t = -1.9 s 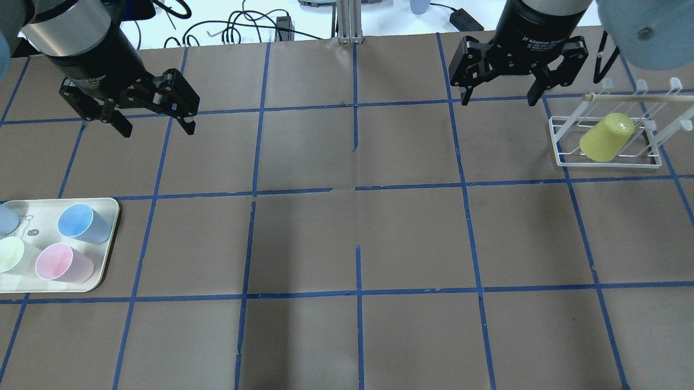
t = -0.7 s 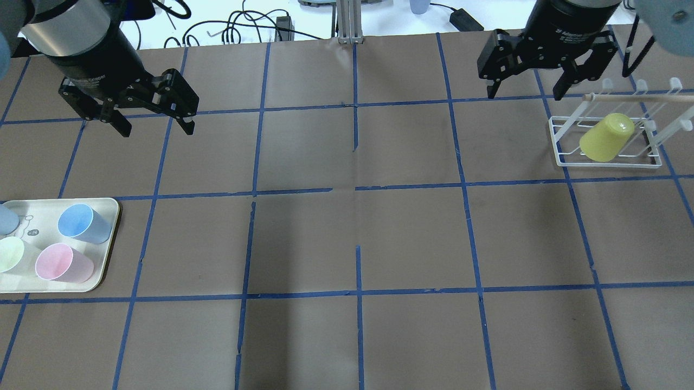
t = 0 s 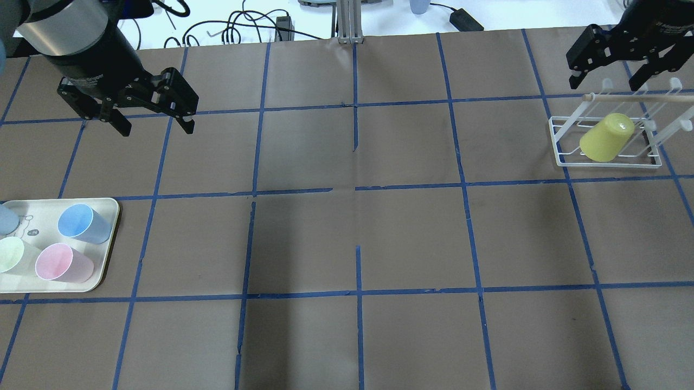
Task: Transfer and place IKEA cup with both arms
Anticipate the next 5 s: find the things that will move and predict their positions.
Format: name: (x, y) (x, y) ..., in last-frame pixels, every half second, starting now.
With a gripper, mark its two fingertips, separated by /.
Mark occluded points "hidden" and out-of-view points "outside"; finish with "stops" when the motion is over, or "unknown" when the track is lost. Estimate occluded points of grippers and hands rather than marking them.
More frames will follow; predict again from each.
yellow plastic cup: (607, 138) (607, 138) (607, 138) (608, 138) (607, 139) (608, 139) (605, 139) (608, 135) (623, 125) (637, 110) (568, 107)
robot's right gripper: (575, 84)/(630, 86) (599, 97)/(647, 96) (595, 109)/(639, 108) (589, 124)/(632, 123) (592, 128)/(635, 126) (588, 131)/(630, 129) (587, 133)/(625, 131) (593, 130)/(623, 129) (608, 120)/(642, 118) (627, 103)/(666, 102) (563, 98)/(596, 107)

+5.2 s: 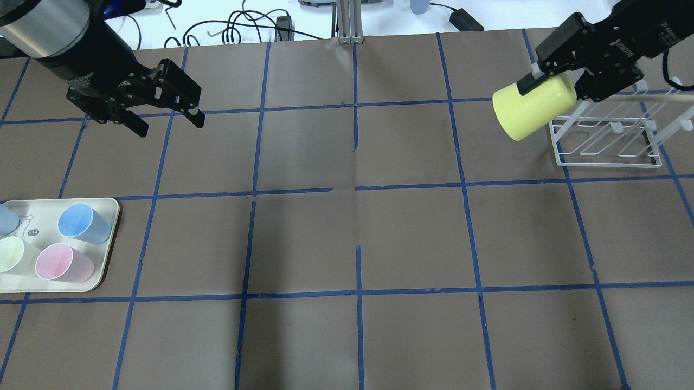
yellow plastic cup: (535, 105) (434, 93) (369, 60) (337, 50) (327, 50) (326, 51) (326, 52) (326, 60) (325, 62) (324, 59) (325, 49)
robot's left gripper: (156, 131)/(206, 123) (182, 133)/(212, 107) (237, 118)/(242, 75) (282, 101)/(271, 49) (312, 106)/(300, 52) (317, 107)/(306, 60) (319, 96)/(308, 56) (319, 87)/(309, 53) (320, 82)/(315, 60) (320, 78)/(317, 66) (319, 72)/(318, 70)
robot's right gripper: (519, 91)/(546, 107) (419, 74)/(443, 101) (360, 31)/(374, 76) (328, 18)/(339, 70) (323, 20)/(334, 72) (323, 22)/(334, 73) (323, 23)/(334, 74) (323, 32)/(334, 82) (321, 35)/(332, 84) (322, 30)/(334, 86) outside/(343, 66)

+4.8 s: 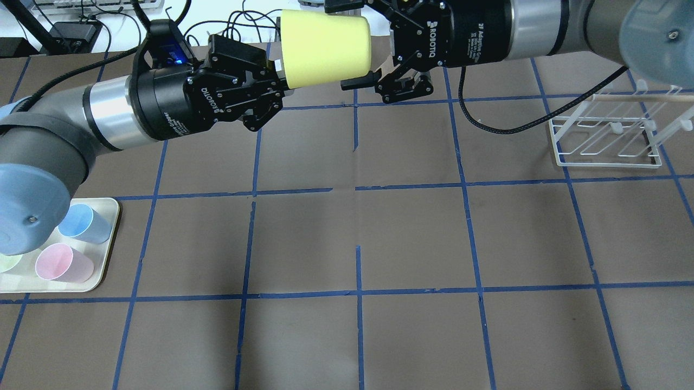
yellow plastic cup: (325, 49) (325, 50) (316, 97) (251, 151) (167, 179) (81, 193) (32, 200) (22, 202) (26, 205) (35, 210) (40, 214)
robot's left gripper: (320, 75)/(318, 68) (319, 73)/(319, 71) (311, 111)/(311, 109) (241, 165)/(242, 164) (154, 179)/(155, 179) (72, 187)/(74, 187) (0, 190)/(2, 190) outside/(0, 188) (22, 194)/(22, 194) (34, 200)/(35, 200) (42, 205)/(42, 206)
robot's right gripper: (325, 7)/(340, 79) outside/(364, 41) (423, 0)/(454, 57) (503, 55)/(554, 79) (507, 78)/(566, 86) (483, 99)/(542, 102) stops

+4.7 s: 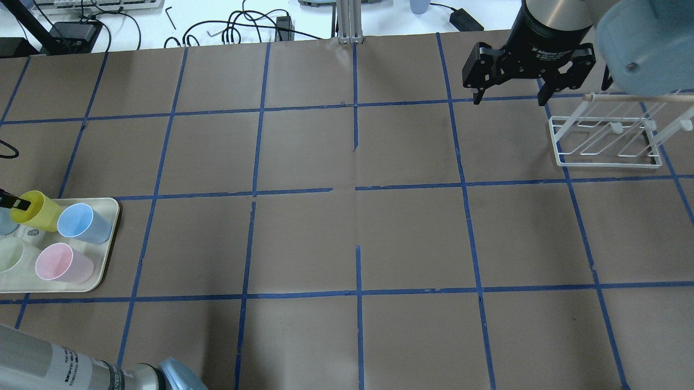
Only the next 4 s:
robot's left gripper: (37, 202)/(38, 202) (42, 206)/(44, 207) (27, 200)/(45, 209) (4, 183)/(26, 193) (18, 142)/(50, 145) (96, 119)/(143, 116) (155, 125)/(208, 121) (157, 128)/(210, 126) (154, 128)/(207, 126)

